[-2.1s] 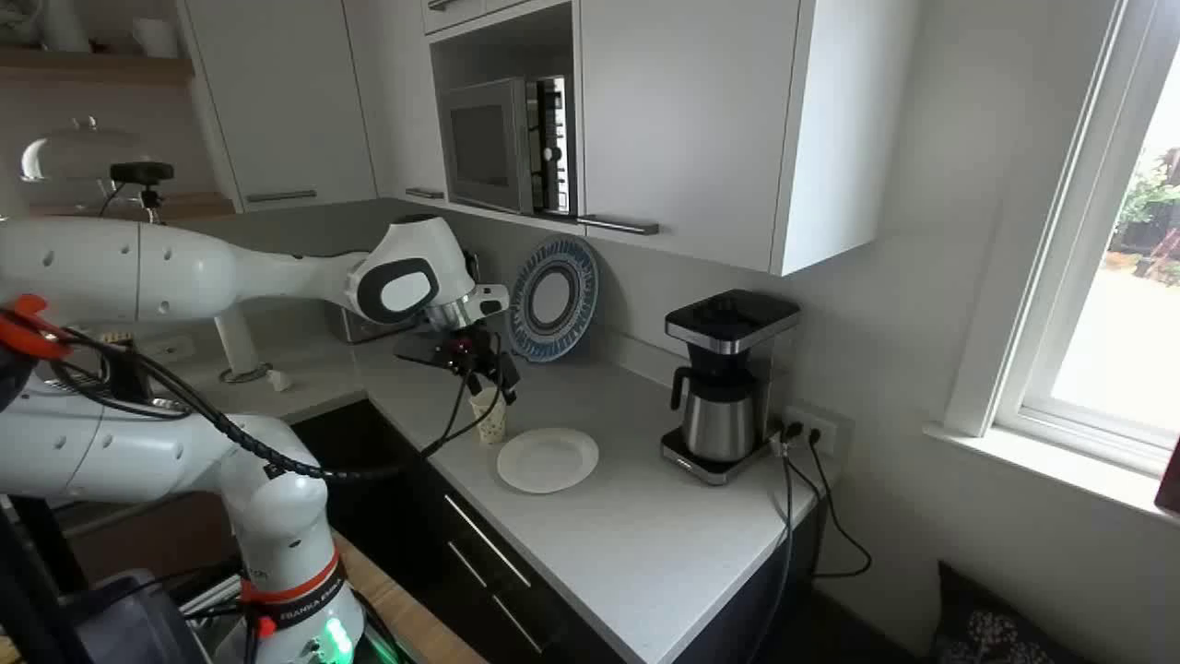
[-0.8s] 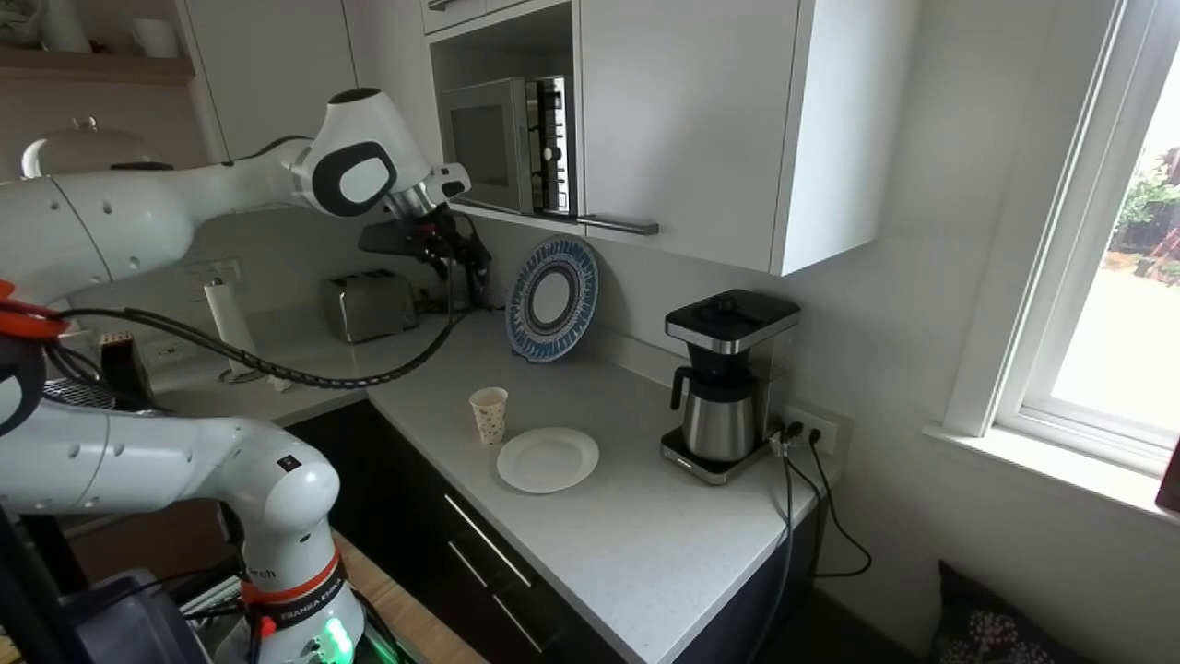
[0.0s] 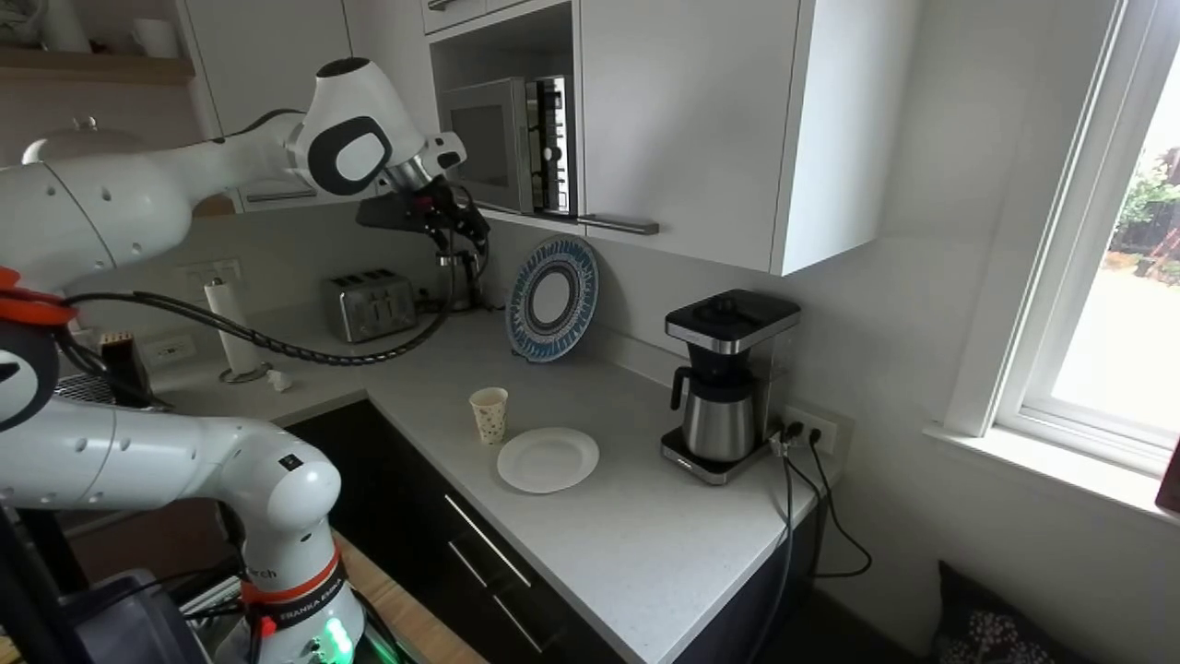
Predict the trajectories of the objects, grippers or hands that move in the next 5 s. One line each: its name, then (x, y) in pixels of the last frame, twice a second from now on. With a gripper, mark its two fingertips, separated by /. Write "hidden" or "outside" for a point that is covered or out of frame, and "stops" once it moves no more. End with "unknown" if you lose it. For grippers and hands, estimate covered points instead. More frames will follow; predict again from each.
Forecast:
gripper: (487, 254)/(451, 250) (478, 224)/(437, 213) (494, 199)/(449, 196) (500, 195)/(456, 194) (518, 185)/(476, 185) (528, 171)/(485, 174) stops

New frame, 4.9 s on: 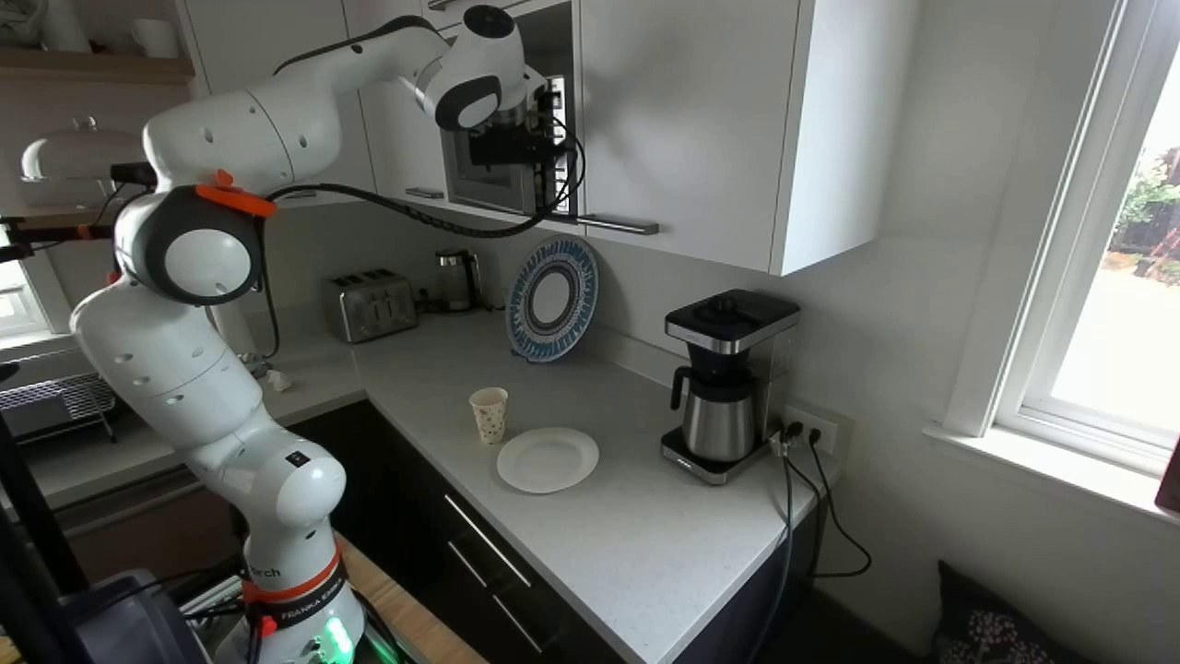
microwave door: (489, 146) (489, 146) (489, 146) (489, 146) (486, 146) (477, 147) (457, 148) (442, 149) (425, 149) (409, 149) (405, 148)
gripper: (534, 168)/(493, 170) (535, 166)/(493, 169) (538, 162)/(497, 167) (539, 159)/(498, 164) (534, 168)/(493, 170) (516, 177)/(473, 174) (478, 165)/(432, 159) (436, 168)/(390, 155) (386, 169)/(337, 150) (349, 173)/(300, 153) (319, 173)/(270, 153)

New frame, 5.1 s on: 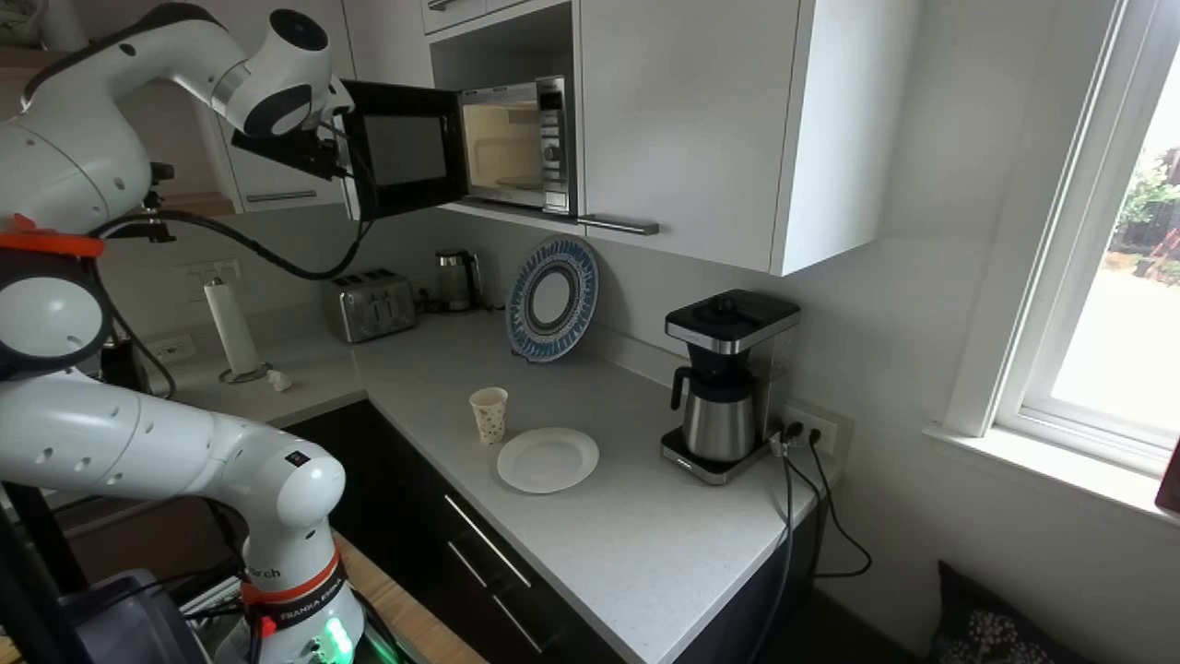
gripper: (321, 173)/(271, 154) (356, 161)/(305, 153) (441, 170)/(392, 172) (491, 215)/(445, 215) (497, 238)/(452, 237) (505, 282)/(462, 277) (492, 350)/(456, 334) (490, 372)/(458, 354) (502, 378)/(471, 364) (504, 395)/(473, 382) (506, 398)/(475, 385)

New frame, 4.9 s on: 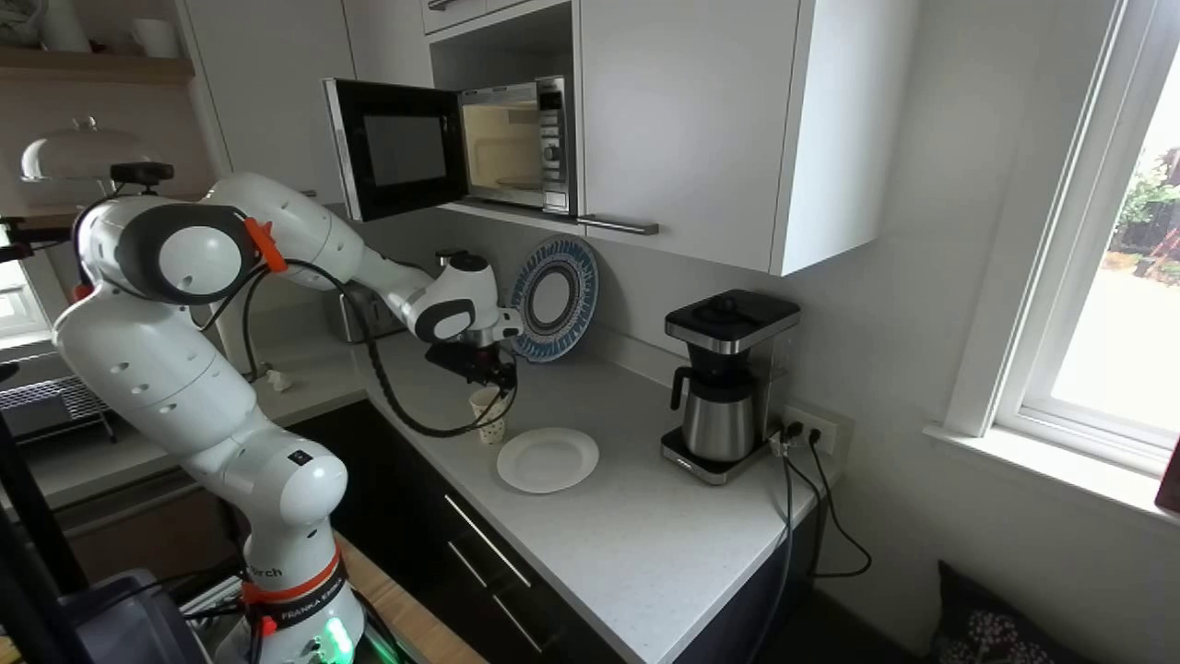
patterned paper cup: (489, 415) (489, 415) (490, 415) (490, 409) (490, 392) (489, 374) (480, 348) (458, 308) (444, 285) (441, 257) (437, 192)
gripper: (505, 396)/(474, 383) (512, 402)/(480, 391) (520, 404)/(488, 395) (514, 409)/(500, 404) (511, 402)/(510, 402) (515, 385)/(513, 384) (502, 341)/(500, 340) (477, 296)/(476, 296) (457, 274)/(456, 274) (457, 250)/(455, 250) (445, 181)/(443, 181)

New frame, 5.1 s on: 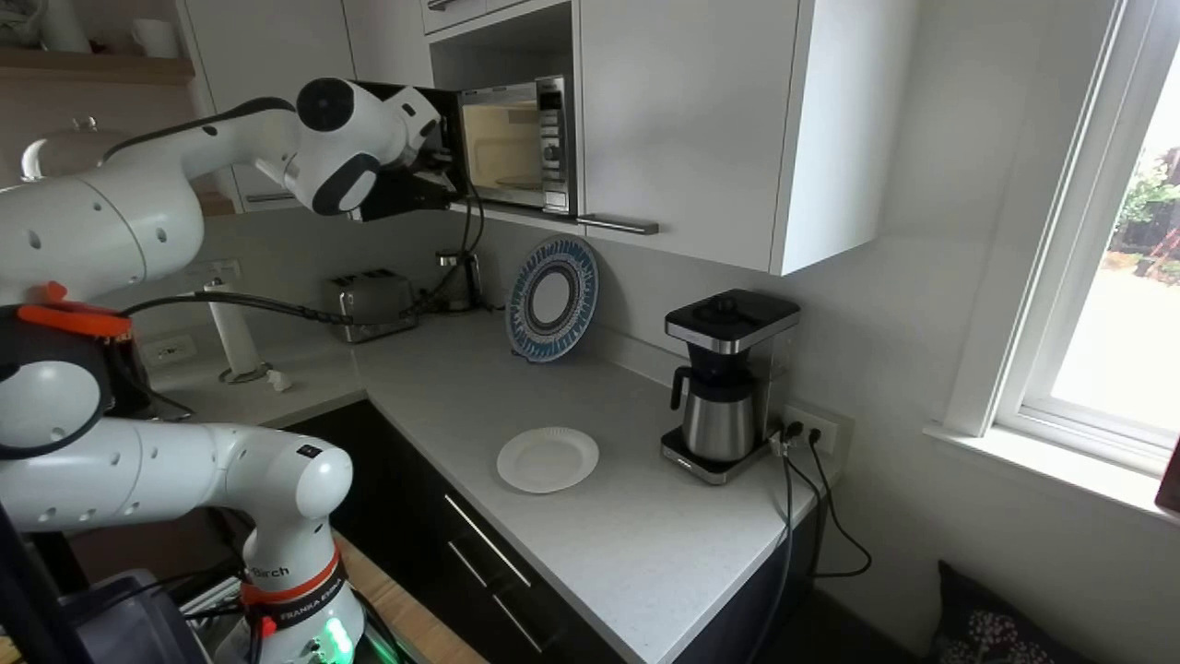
patterned paper cup: (437, 183) (445, 164) (454, 147) (468, 139) (483, 135) (497, 149) (503, 155) stops
gripper: (442, 173)/(441, 173) (453, 139)/(451, 139) (458, 134)/(456, 134) (471, 128)/(470, 128) (488, 123)/(487, 122) (502, 133)/(501, 133) (506, 140)/(505, 140) (508, 148)/(507, 148) stops

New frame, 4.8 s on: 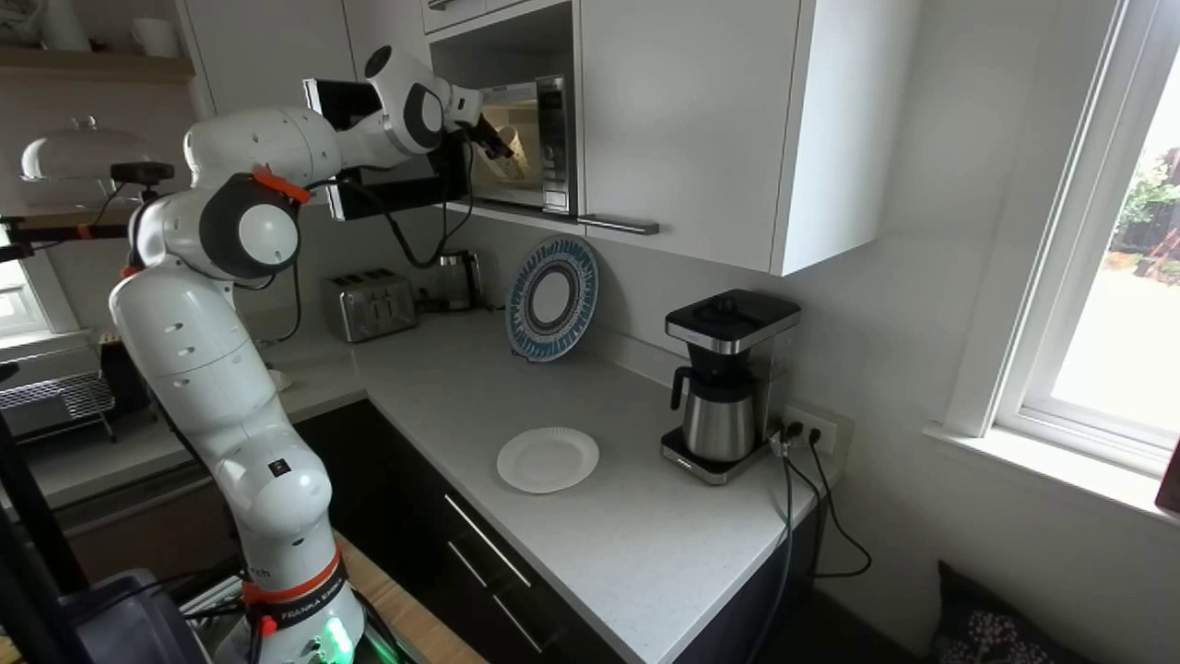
gripper: (513, 154)/(512, 153) (513, 154)/(513, 153) (510, 158)/(510, 157) (507, 157)/(507, 155) (515, 160)/(516, 145) (517, 166)/(520, 140) (521, 167)/(524, 138) (526, 169)/(528, 138) stops

